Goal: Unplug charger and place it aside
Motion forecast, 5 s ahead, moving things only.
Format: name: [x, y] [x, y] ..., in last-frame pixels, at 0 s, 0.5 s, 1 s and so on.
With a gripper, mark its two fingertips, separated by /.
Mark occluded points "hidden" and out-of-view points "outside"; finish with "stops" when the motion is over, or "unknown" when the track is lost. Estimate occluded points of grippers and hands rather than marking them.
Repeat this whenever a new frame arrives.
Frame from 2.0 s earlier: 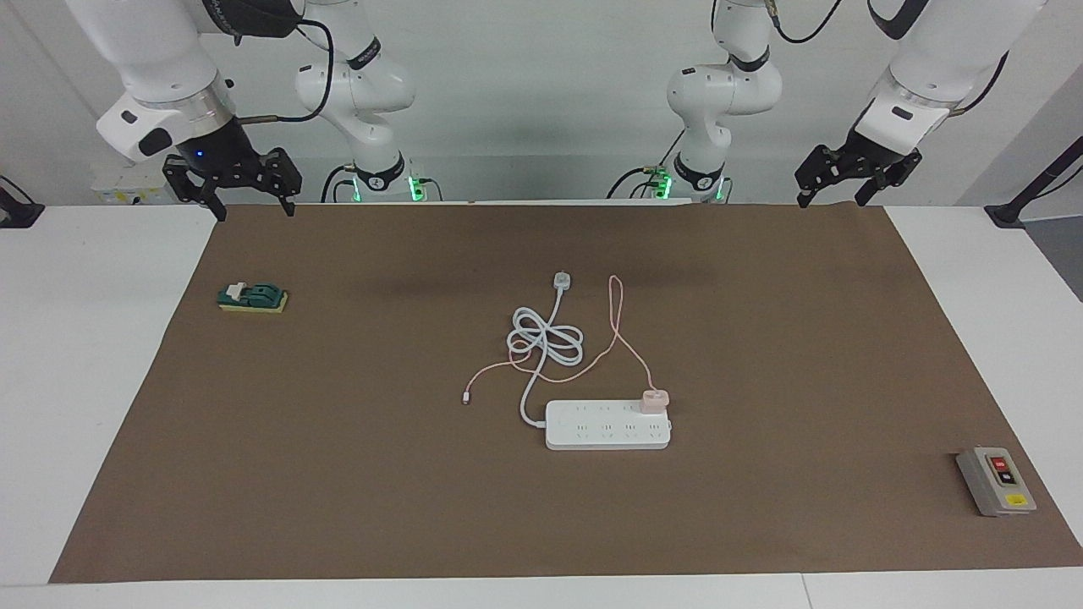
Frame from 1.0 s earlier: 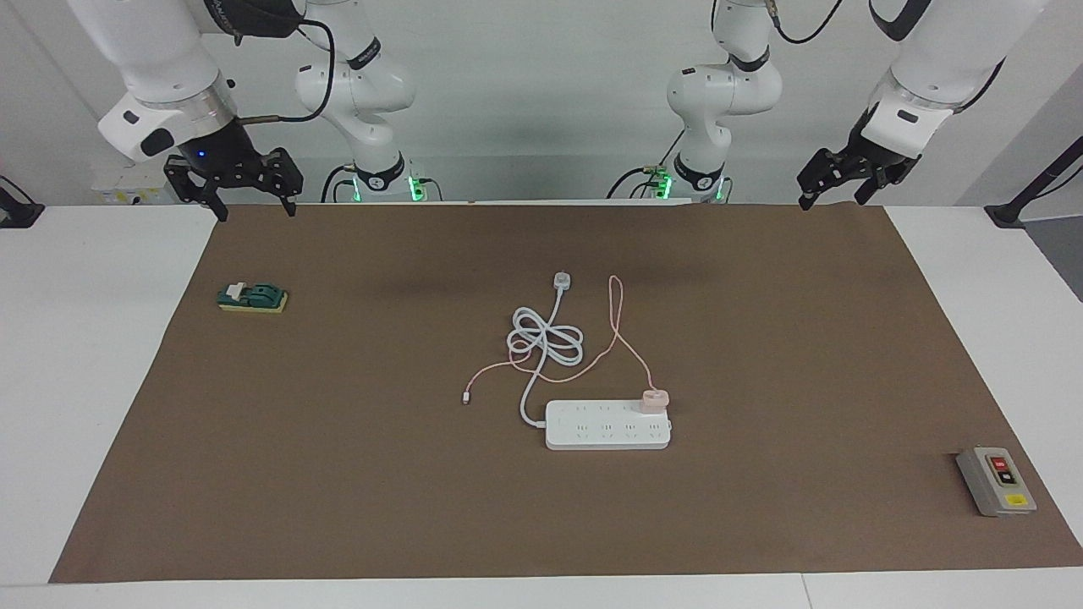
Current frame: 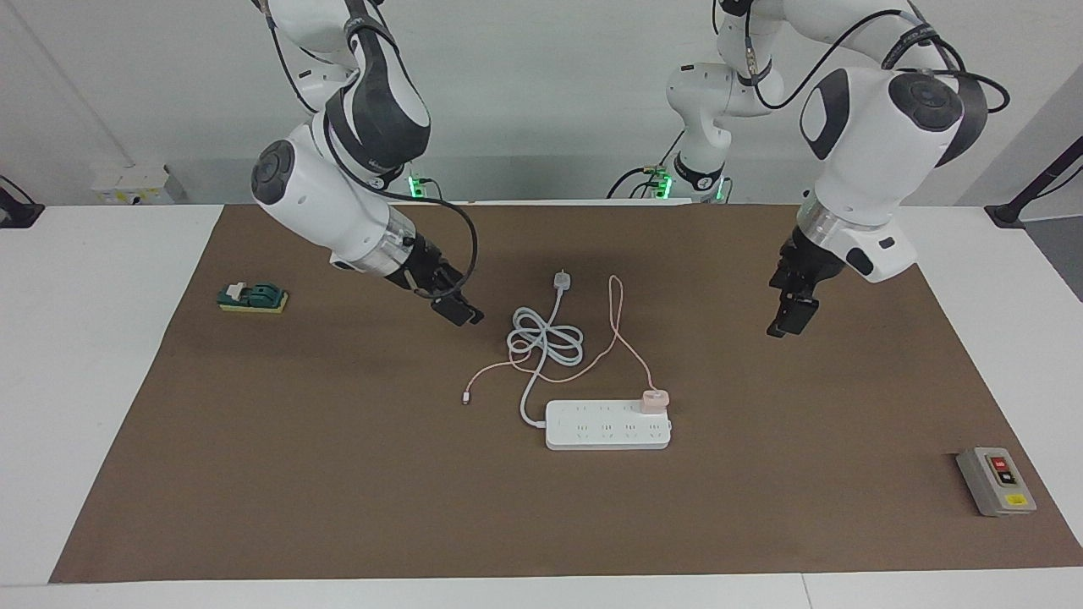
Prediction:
robot's left gripper: [776, 334]/[775, 290] [745, 403]/[722, 355] [678, 418]/[663, 371] [672, 420]/[663, 373] [659, 423]/[652, 377] [658, 424]/[652, 378] [657, 424]/[651, 382] [654, 412]/[652, 398] stops
robot's right gripper: [460, 282]/[478, 318] [523, 323]/[529, 371] [550, 350]/[558, 398] [565, 392]/[572, 440] [567, 404]/[574, 451] stops

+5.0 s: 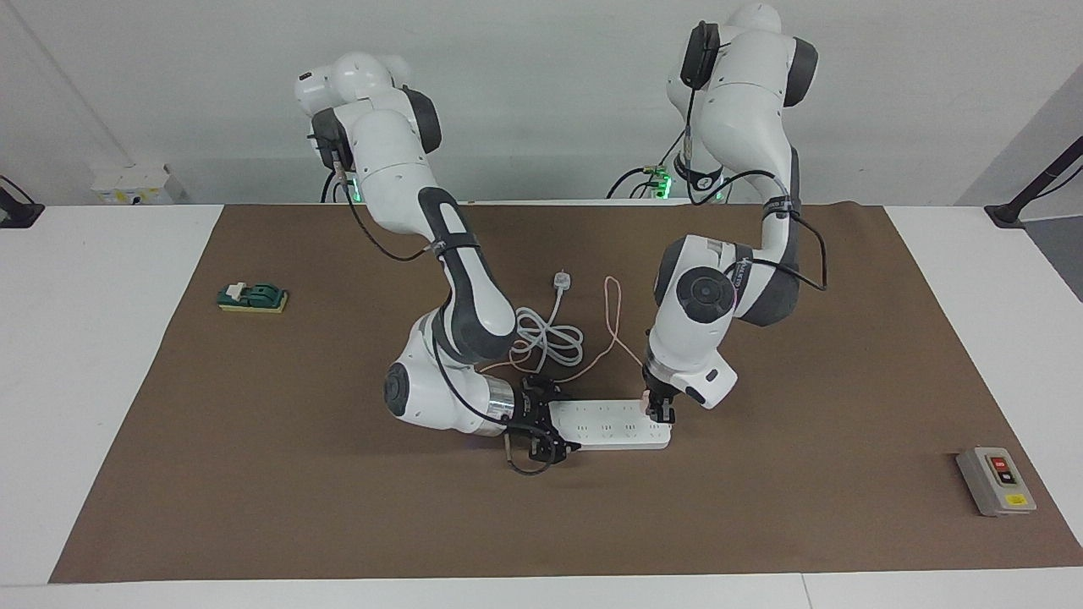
pink charger with cable: [655, 401] [655, 401] [655, 401] [655, 401] [655, 401] [655, 401] [655, 401] [686, 370] [715, 359] [779, 357] [829, 354]
robot's left gripper: [654, 412]/[652, 398] [654, 412]/[653, 398] [654, 412]/[653, 398] [654, 412]/[653, 398] [654, 412]/[653, 398] [654, 412]/[653, 398] [655, 411]/[653, 397] [687, 382]/[685, 367] [713, 364]/[718, 350] [802, 358]/[814, 349] [812, 348]/[826, 348]

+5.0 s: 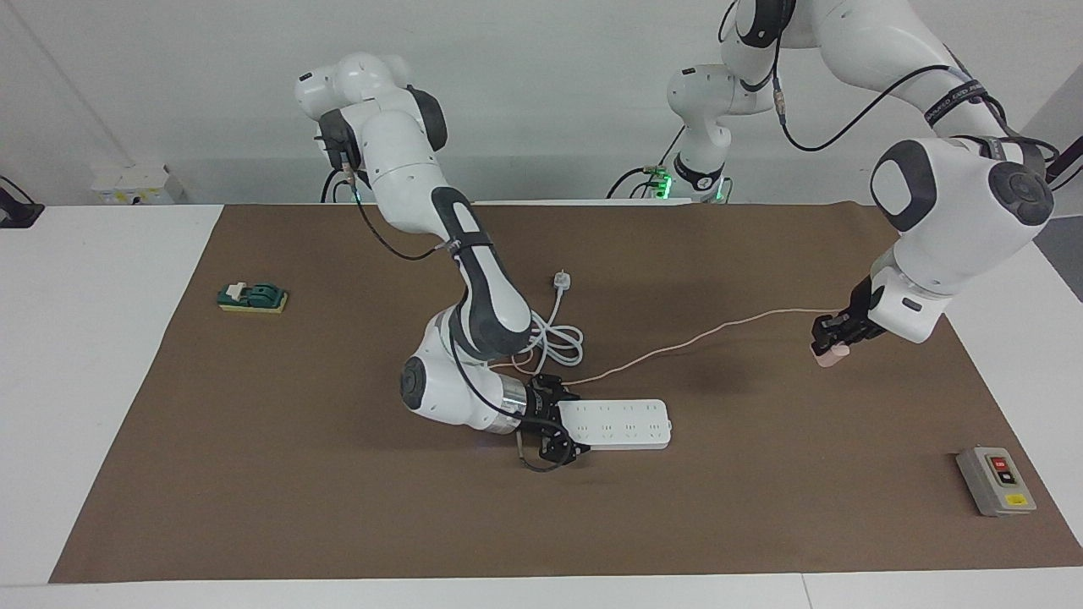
robot's left gripper: [810, 349]/[823, 348] [808, 350]/[820, 353] [818, 348]/[849, 355] [867, 343]/[902, 351] [894, 278]/[937, 273] [842, 241]/[889, 234] [840, 236]/[889, 224] [833, 232]/[882, 220] stops
robot's right gripper: [576, 400]/[585, 446] [538, 380]/[547, 429] [465, 348]/[476, 398] [377, 312]/[404, 348] [262, 301]/[315, 308] [189, 263]/[258, 258] [186, 224]/[253, 218] [197, 223]/[262, 216] stops

